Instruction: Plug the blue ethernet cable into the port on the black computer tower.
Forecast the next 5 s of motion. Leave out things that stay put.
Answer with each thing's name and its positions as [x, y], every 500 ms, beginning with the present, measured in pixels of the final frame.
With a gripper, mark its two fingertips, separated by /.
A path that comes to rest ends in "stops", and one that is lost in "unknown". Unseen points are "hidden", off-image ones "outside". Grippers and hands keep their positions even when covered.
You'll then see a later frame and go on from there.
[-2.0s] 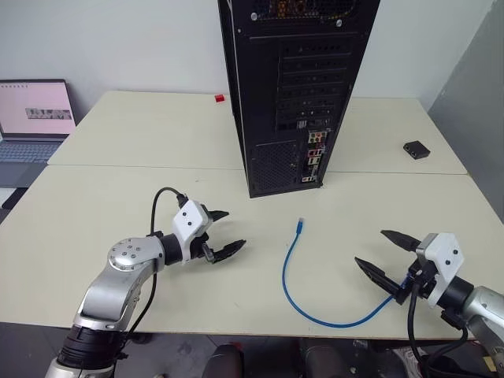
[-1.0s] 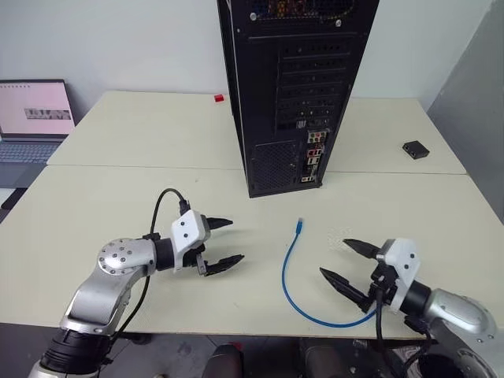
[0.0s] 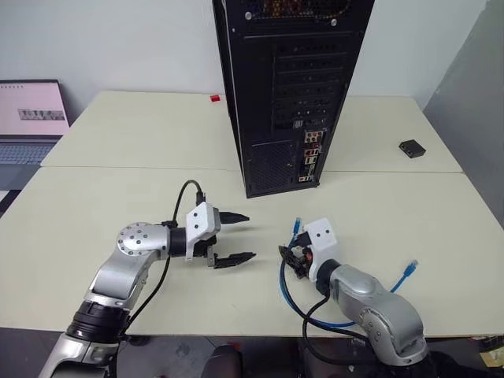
blue ethernet cable: [334, 287] [335, 286] [337, 285] [337, 285] [336, 285] [339, 287] [343, 291] [348, 295] [349, 295] [352, 291] [358, 280]
left gripper: [250, 219]/[256, 254] [247, 215]/[253, 249] [244, 208]/[250, 243] [247, 208]/[251, 243] [249, 209]/[252, 244] [251, 216]/[253, 247] [257, 228]/[256, 251] [262, 240]/[259, 254] [262, 245]/[260, 253] [266, 239]/[264, 247] [273, 219]/[267, 229]
right gripper: [279, 246]/[301, 239] [288, 243]/[297, 240] [289, 241]/[299, 236] [273, 239]/[292, 233] [276, 234]/[285, 230] [276, 234]/[282, 230] [270, 242]/[275, 236] [265, 250]/[269, 243] [266, 253]/[270, 242] [273, 251]/[281, 229] [267, 239]/[281, 220]

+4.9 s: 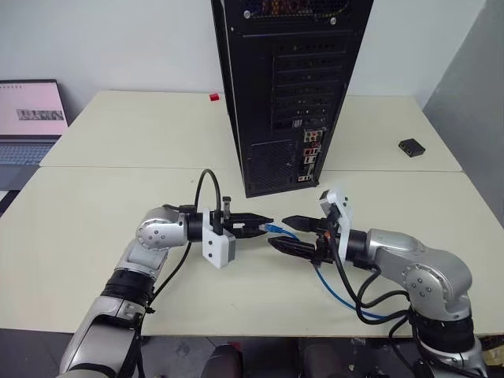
blue ethernet cable: [358, 281] [359, 275] [358, 272] [354, 273] [354, 274] [355, 274] [372, 267] [376, 251] [377, 250] [374, 248] [370, 246]
left gripper: [273, 220]/[268, 231] [271, 213]/[265, 224] [270, 213]/[264, 225] [268, 212]/[262, 224] [268, 214]/[262, 228] [268, 213]/[266, 235] [252, 213]/[256, 236] [244, 187]/[262, 198] [240, 184]/[255, 197] [242, 182]/[257, 195] [243, 181]/[258, 195]
right gripper: [268, 240]/[282, 220] [263, 234]/[276, 219] [260, 229]/[273, 216] [266, 229]/[273, 222] [267, 230]/[274, 224] [269, 230]/[275, 224] [291, 206]/[296, 202] [312, 179]/[318, 175] [312, 170]/[318, 167] [311, 167]/[317, 165] [309, 164]/[315, 162]

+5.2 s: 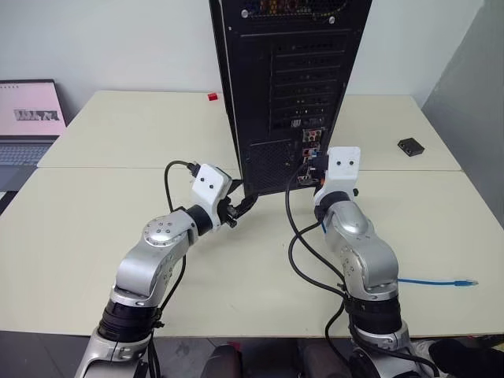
blue ethernet cable: [369, 245] [365, 245] [365, 244] [364, 243] [363, 242] [361, 241] [359, 241] [356, 239] [354, 239] [352, 239] [350, 238]
right gripper: [308, 163]/[314, 161] [306, 164]/[313, 161] [306, 165]/[312, 162] [305, 162]/[312, 160] [304, 161]/[310, 159] [304, 161]/[310, 159] [303, 161]/[310, 158] [301, 161]/[307, 158] [299, 160]/[305, 157] stops

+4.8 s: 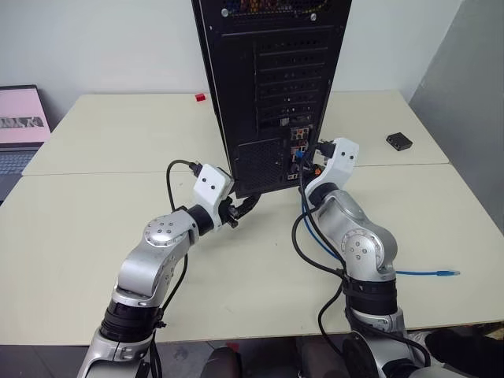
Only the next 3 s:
right gripper: [298, 160]/[305, 157] [293, 161]/[300, 158] [286, 160]/[294, 157] [282, 161]/[299, 155] [287, 167]/[309, 158] [295, 174]/[320, 160] [303, 178]/[332, 161]

